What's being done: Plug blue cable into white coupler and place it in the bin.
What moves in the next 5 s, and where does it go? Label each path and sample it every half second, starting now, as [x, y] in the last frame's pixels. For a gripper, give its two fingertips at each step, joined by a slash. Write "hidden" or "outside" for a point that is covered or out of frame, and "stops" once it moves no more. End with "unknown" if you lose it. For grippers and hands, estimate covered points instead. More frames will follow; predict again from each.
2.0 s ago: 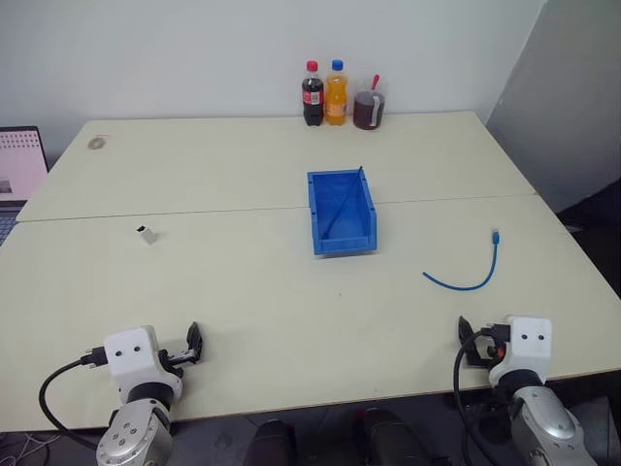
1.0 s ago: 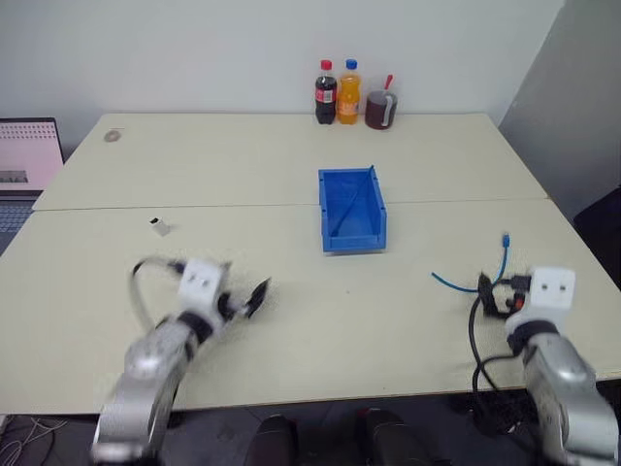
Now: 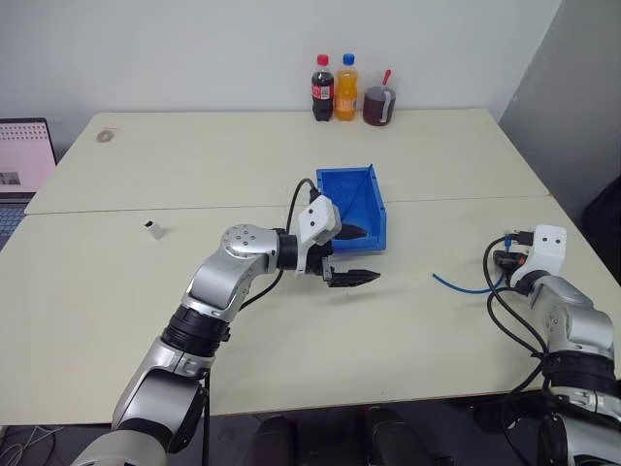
blue network cable: [485, 286] [490, 301] [369, 307] [343, 315] [342, 315] [343, 313] [339, 312] [368, 288] [447, 234] [456, 229] [456, 222]
left gripper: [368, 233]/[380, 275] [338, 239]/[353, 281] [219, 356]/[265, 374] [195, 356]/[247, 367] [251, 290]/[268, 327] [277, 282]/[275, 315] [274, 294]/[273, 308] [291, 294]/[292, 300] [345, 290]/[346, 294] [347, 296]/[346, 301] [351, 295]/[350, 300]
right gripper: [498, 252]/[507, 252] [477, 256]/[482, 253] [316, 285]/[318, 282] [293, 304]/[296, 286] [354, 331]/[365, 294] [373, 310]/[396, 276] [373, 295]/[400, 263] [366, 293]/[387, 264] [355, 302]/[364, 282] [345, 301]/[350, 284] [344, 293]/[347, 286]

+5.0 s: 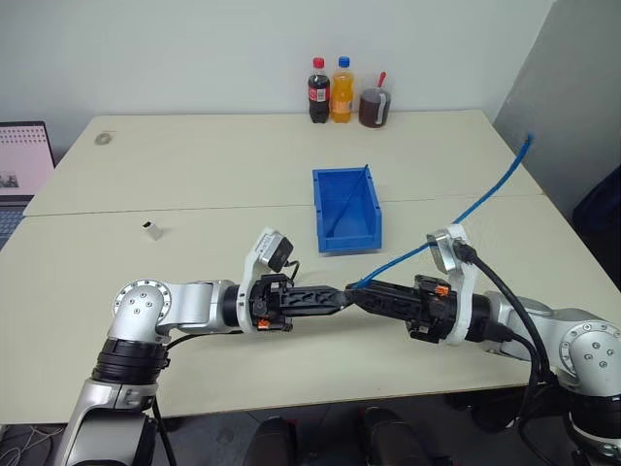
blue network cable: [456, 222] [445, 216] [439, 215] [435, 217] [441, 227] [428, 218] [426, 217] [430, 211] [427, 199] [427, 190] [427, 182]
left gripper: [351, 295]/[350, 300] [348, 298]/[347, 302] [343, 298]/[342, 303] [341, 298]/[340, 304] [354, 310]/[357, 317] [353, 312]/[356, 316] [348, 307]/[351, 311] [335, 313]/[338, 324] [277, 290]/[292, 299] [211, 261]/[239, 260] [146, 231]/[186, 220]
right gripper: [344, 293]/[347, 286] [340, 294]/[343, 288] [336, 295]/[338, 289] [334, 296]/[336, 290] [342, 282]/[343, 279] [341, 282]/[343, 278] [336, 280]/[339, 276] [340, 265]/[343, 261] [337, 252]/[340, 249] [337, 244]/[339, 240] [337, 235]/[339, 231]

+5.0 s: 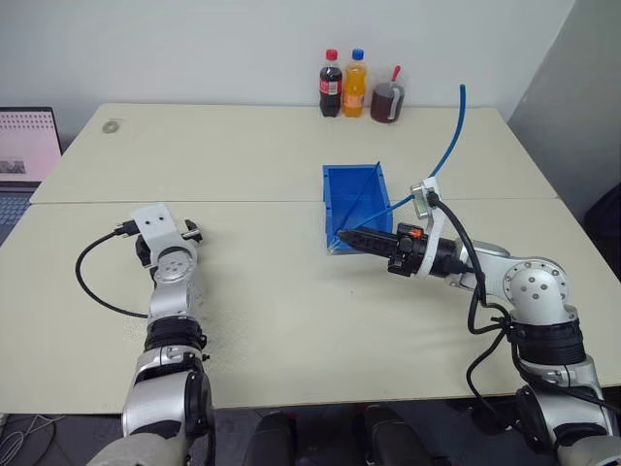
blue network cable: [427, 182] [437, 186] [442, 191] [445, 188] [434, 195] [412, 225] [391, 255] [387, 253] [378, 258] [363, 260] [354, 263]
white coupler: hidden hidden hidden [231, 245] [329, 301] [336, 304] [343, 307] [340, 307] [339, 307] [337, 307] [333, 311]
left gripper: [146, 231]/[186, 220] [155, 227]/[178, 221] [157, 225]/[173, 222] [224, 246]/[235, 251] [323, 297]/[328, 311] [330, 299]/[334, 314] [338, 301]/[341, 316] [336, 301]/[339, 317] [334, 301]/[338, 317] [332, 302]/[337, 317] [328, 305]/[332, 319]
right gripper: [337, 235]/[339, 231] [346, 238]/[348, 235] [351, 242]/[354, 238] [357, 243]/[360, 238] [358, 256]/[360, 249] [351, 279]/[351, 271] [343, 302]/[343, 292] [341, 300]/[341, 290] [338, 301]/[339, 291] [334, 302]/[334, 292] [327, 306]/[327, 296]

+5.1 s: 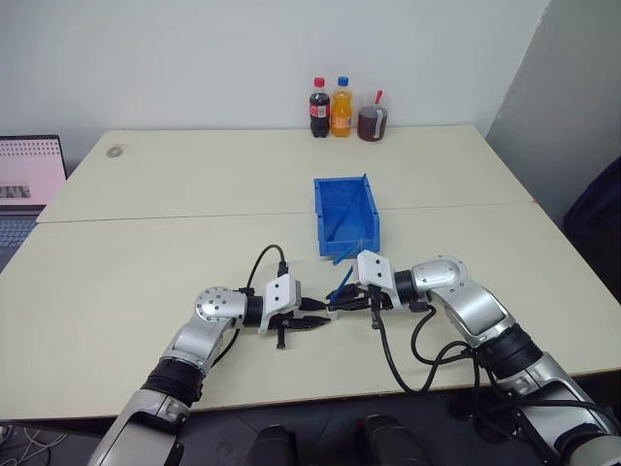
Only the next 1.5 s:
blue network cable: [353, 264] [350, 264] [404, 134] [343, 155]
white coupler: [332, 312] [330, 313] [338, 213] [345, 223]
left gripper: [327, 306]/[331, 320] [325, 307]/[329, 322] [301, 226]/[331, 259] [273, 219]/[314, 237]
right gripper: [326, 307]/[326, 297] [325, 305]/[324, 295] [343, 194]/[344, 189] [341, 192]/[343, 188]

